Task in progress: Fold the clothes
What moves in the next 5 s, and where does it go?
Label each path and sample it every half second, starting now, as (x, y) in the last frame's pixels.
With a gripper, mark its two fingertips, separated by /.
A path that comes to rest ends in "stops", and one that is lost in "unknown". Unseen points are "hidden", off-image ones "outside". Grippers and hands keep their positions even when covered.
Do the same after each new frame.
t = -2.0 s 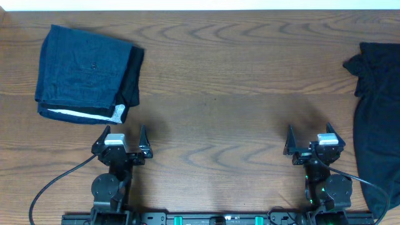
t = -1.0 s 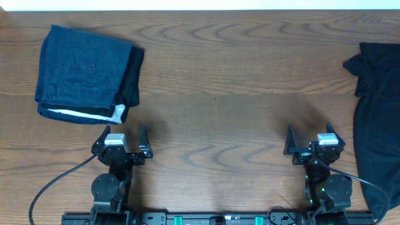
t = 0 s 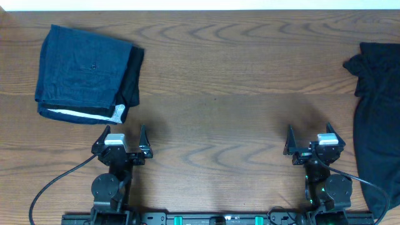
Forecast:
robot's right gripper: (291, 126)/(326, 124) (291, 126)/(326, 124) (291, 126)/(326, 124) (291, 126)/(326, 124) (291, 126)/(326, 124) (291, 126)/(326, 124) (291, 126)/(326, 124) (291, 126)/(326, 124) (291, 126)/(326, 124) (288, 126)/(322, 123) (304, 115)/(337, 115)

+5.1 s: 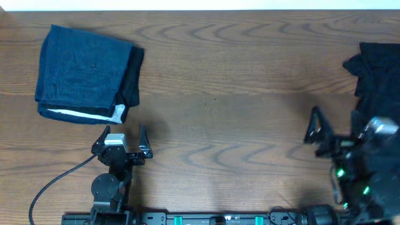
black T-shirt: (383, 119) (383, 119) (383, 119) (383, 119) (383, 119) (383, 119) (382, 119) (381, 118) (372, 114) (345, 104) (334, 103)
robot's right gripper: (315, 106)/(350, 110) (328, 37)/(365, 49) (336, 59)/(339, 61) (334, 65)/(346, 72) (342, 68)/(351, 77) (350, 66)/(357, 73) (349, 61)/(359, 73) (352, 66)/(352, 66) (312, 63)/(312, 63) (231, 91)/(233, 93) (226, 98)/(228, 99)

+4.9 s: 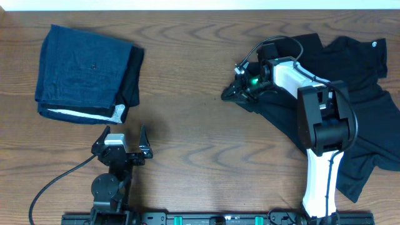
robot's right gripper: (223, 99)/(224, 99) (235, 88)/(235, 88) (238, 84)/(238, 84) (258, 77)/(258, 77) (263, 78)/(263, 78) (255, 75)/(276, 72) (241, 86)/(257, 86) (246, 98)/(260, 98) (247, 96)/(259, 97) (254, 97)/(254, 97) (231, 112)/(231, 112)

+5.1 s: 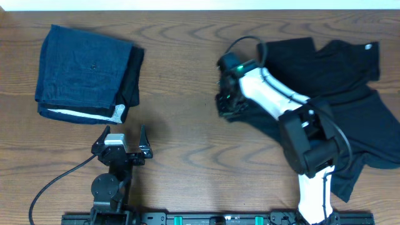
black T-shirt: (327, 108) (312, 112) (306, 112) (306, 112) (306, 112) (305, 113) (300, 114) (279, 119) (271, 121) stops
robot's right gripper: (226, 117)/(226, 117) (200, 159)/(209, 153) (195, 121)/(195, 121) (193, 122)/(193, 122) (175, 147)/(177, 145) (203, 109)/(203, 109) (194, 116)/(194, 116) (163, 144)/(164, 143) (184, 90)/(184, 90) (201, 82)/(201, 82) (205, 85)/(205, 85)

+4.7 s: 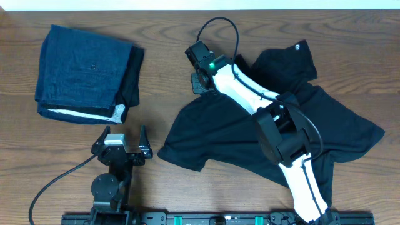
black T-shirt: (271, 121) (265, 119) (261, 117) (261, 117) (259, 115) (256, 110) stops
robot's right gripper: (205, 86)/(205, 86) (191, 79)/(191, 79) (182, 81)/(186, 79) (210, 45)/(210, 45) (215, 60)/(215, 60) (191, 58)/(192, 58) (197, 55)/(199, 55) (183, 88)/(183, 88) (175, 96)/(175, 96) (152, 97)/(153, 97) (178, 86)/(178, 86)

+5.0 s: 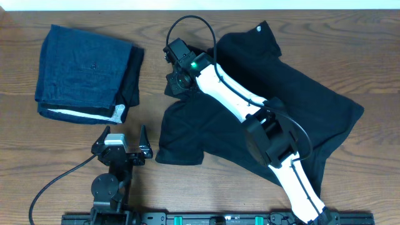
robot's right gripper: (178, 86)/(178, 86) (178, 94)/(178, 94) (164, 98)/(164, 98) (158, 90)/(163, 88) (258, 16)/(260, 16) (285, 37)/(287, 37) (275, 50)/(281, 51) (273, 51)/(279, 52) (272, 53)/(277, 55) (270, 56)/(276, 58) (275, 56)/(275, 56)

